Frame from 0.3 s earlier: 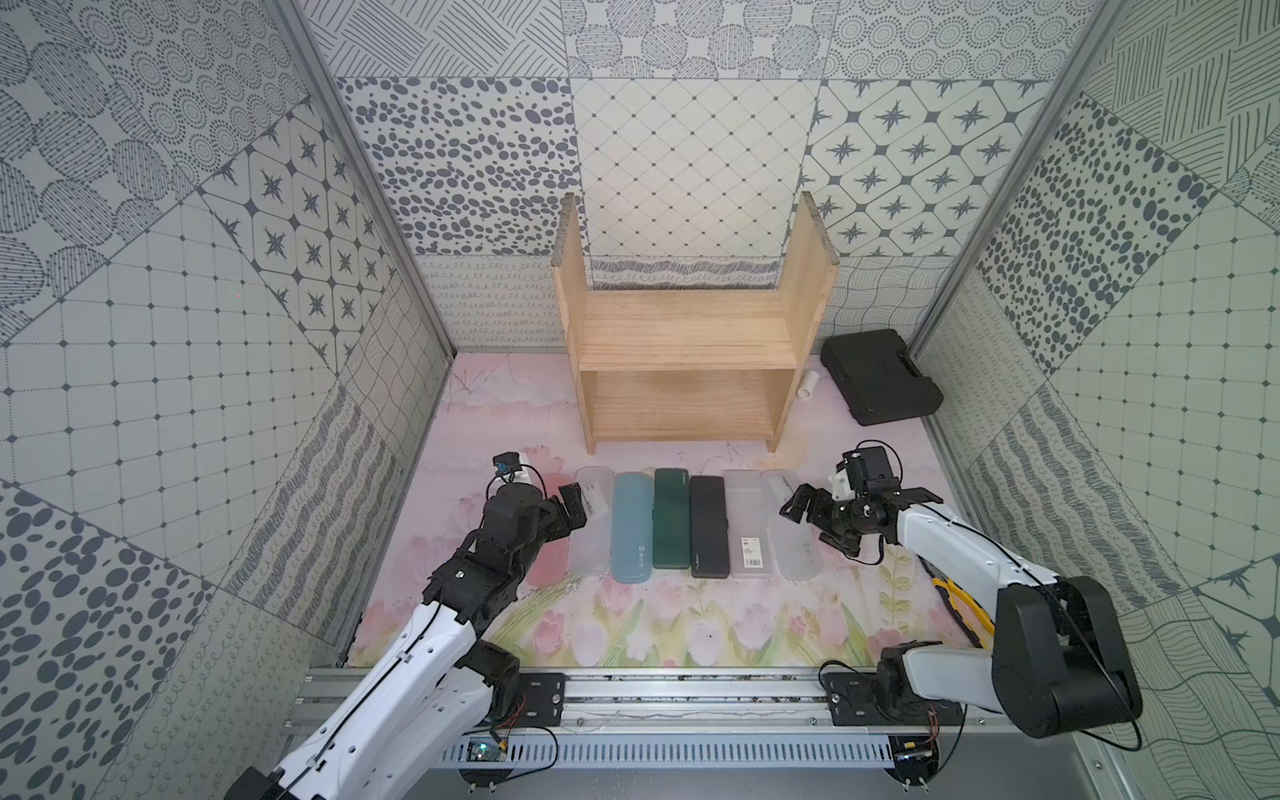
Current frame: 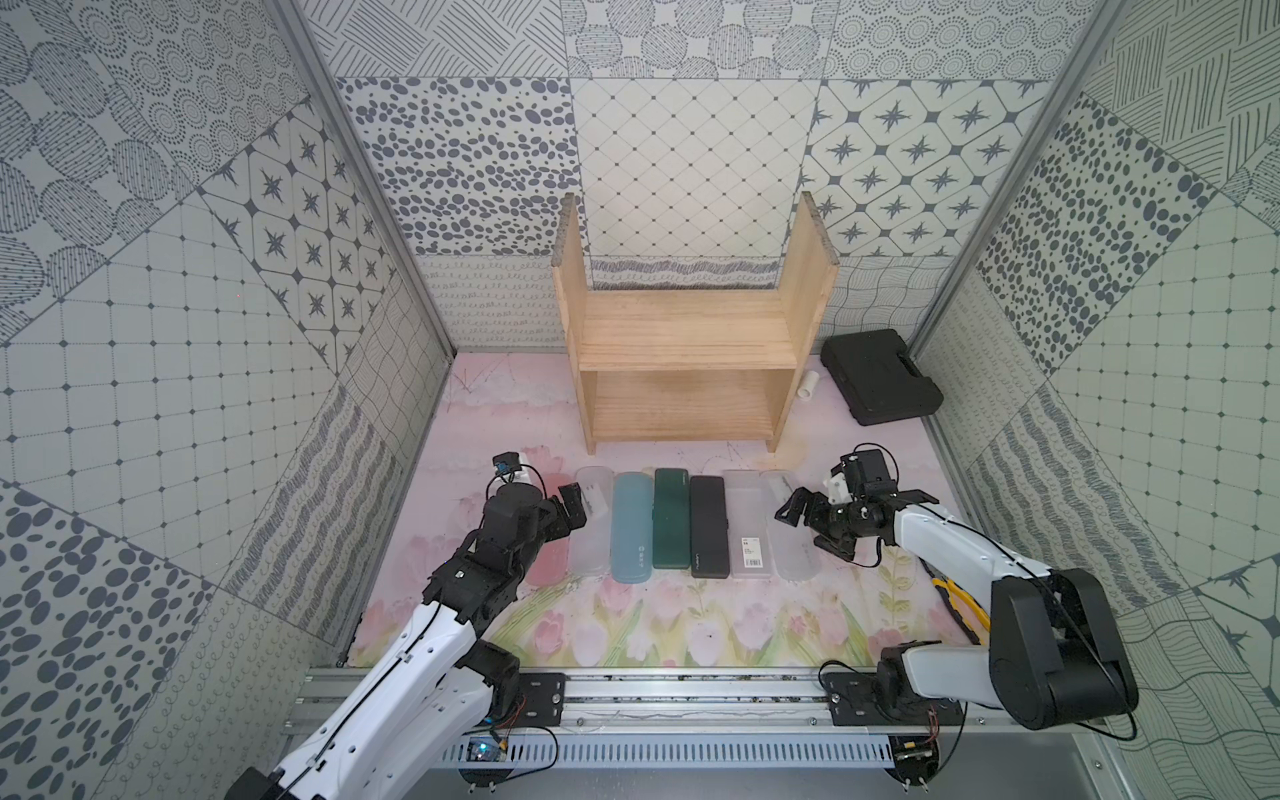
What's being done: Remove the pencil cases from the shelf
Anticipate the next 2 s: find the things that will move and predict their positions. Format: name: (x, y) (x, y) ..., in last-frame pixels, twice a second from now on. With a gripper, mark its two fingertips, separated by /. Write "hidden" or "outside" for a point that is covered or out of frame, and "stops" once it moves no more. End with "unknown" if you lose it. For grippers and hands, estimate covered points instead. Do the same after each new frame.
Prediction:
robot's left gripper: (528, 502)/(577, 487) (528, 498)/(577, 484) (528, 470)/(581, 471) (517, 485)/(563, 482) (527, 473)/(572, 472)
robot's right gripper: (776, 516)/(813, 541) (783, 503)/(821, 526) (820, 455)/(869, 461) (833, 451)/(884, 454) (824, 457)/(872, 458)

